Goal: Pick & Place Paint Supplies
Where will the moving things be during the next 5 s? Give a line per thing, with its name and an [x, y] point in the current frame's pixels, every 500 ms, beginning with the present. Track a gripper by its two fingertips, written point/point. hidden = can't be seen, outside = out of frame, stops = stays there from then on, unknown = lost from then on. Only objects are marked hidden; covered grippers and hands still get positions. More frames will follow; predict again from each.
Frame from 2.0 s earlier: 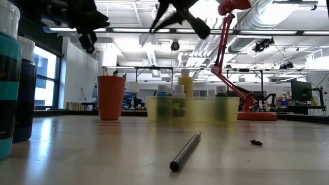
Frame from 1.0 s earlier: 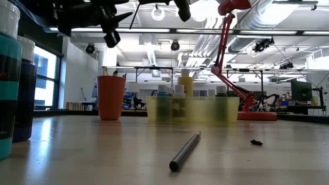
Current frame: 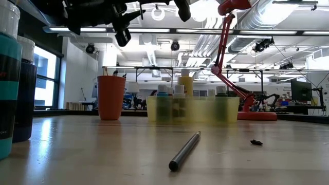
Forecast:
thin paintbrush: [141, 7] [142, 8] [137, 16] [127, 28] [117, 40] [112, 51] [108, 62] [107, 88] [107, 94] stops
robot's left gripper: [144, 10]/outside [145, 8]/[143, 3] [143, 1]/[143, 1] [141, 14]/[140, 13] [121, 33]/[121, 33] [112, 52]/[112, 52] [110, 64]/[110, 64] [110, 65]/[110, 63] [117, 26]/[116, 24] [117, 6]/[116, 5] [117, 7]/[116, 6]
robot's right gripper: [141, 2]/[141, 2] [141, 2]/[141, 2] outside outside outside outside outside outside outside outside [176, 54]/[191, 60]

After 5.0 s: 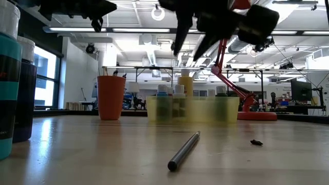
dark grey pencil: [184, 151] [184, 151] [184, 151] [182, 152] [182, 149] [183, 144] [155, 104] [145, 55] [125, 37] stops
robot's left gripper: [117, 7]/[116, 6] [117, 7]/[117, 6] [117, 7]/[117, 6] [117, 7]/[117, 6] [117, 7]/[116, 6] [117, 7]/[116, 6] [117, 8]/[116, 7] [110, 21]/[110, 19] [107, 17]/[102, 6] [122, 26]/[117, 15] [133, 30]/[128, 19]
robot's right gripper: [176, 54]/[191, 60] [195, 106]/[216, 110] [187, 120]/[206, 126] [187, 139]/[197, 143] [198, 143]/[199, 143] [192, 127]/[193, 127] [170, 75]/[170, 75] [163, 36]/[164, 36] [142, 18]/[142, 18] stops

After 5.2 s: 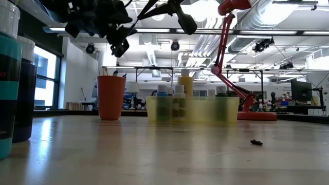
dark grey pencil: [125, 36] [125, 36] [125, 36] [126, 31] [125, 33] [117, 44] [115, 72] [113, 93] stops
robot's left gripper: [135, 31]/[131, 21] [140, 28]/[136, 18] [145, 28]/[141, 19] [141, 21]/[141, 19] [137, 17]/[137, 17] [124, 33]/[124, 33] [124, 60]/[125, 60] [122, 70]/[123, 69] [130, 46]/[131, 42] [110, 9]/[110, 7] outside
robot's right gripper: [140, 18]/[140, 18] [139, 18]/[139, 18] [139, 18]/[139, 18] [134, 12]/[135, 12] outside outside outside outside outside outside outside

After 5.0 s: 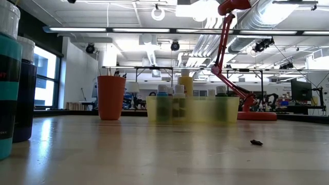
robot's left gripper: outside outside outside outside outside outside [45, 12]/outside [53, 46]/[9, 26] [43, 50]/outside [47, 55]/outside [37, 72]/outside

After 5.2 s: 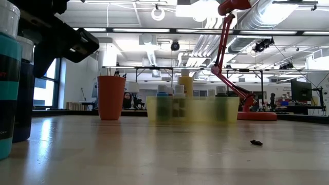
dark blue paint bottle: [17, 90] [19, 90] [19, 90] [14, 87] [24, 76] [76, 53] [124, 36] [156, 31] [168, 42] [159, 66] [156, 80]
robot's left gripper: [36, 72]/outside [42, 73]/outside [36, 70]/[1, 57] [34, 71]/[2, 57] [34, 62]/[8, 50] [92, 41]/[83, 32] [143, 12]/[141, 6] [170, 21]/[169, 16] [170, 32]/[171, 29] [162, 57]/[164, 55] [159, 70]/[161, 68]

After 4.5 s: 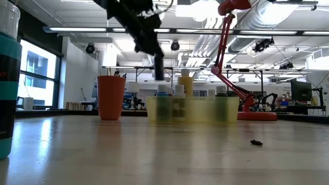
dark blue paint bottle: [159, 66] [156, 80] [157, 88] [157, 96] [157, 102] stops
robot's left gripper: [162, 57]/[164, 55] [159, 70]/[161, 68] [163, 81]/[165, 80] [163, 95]/[165, 95] [161, 98]/[164, 97] [164, 87]/[168, 85] [157, 69]/[161, 65] [171, 19]/[172, 11] outside outside outside

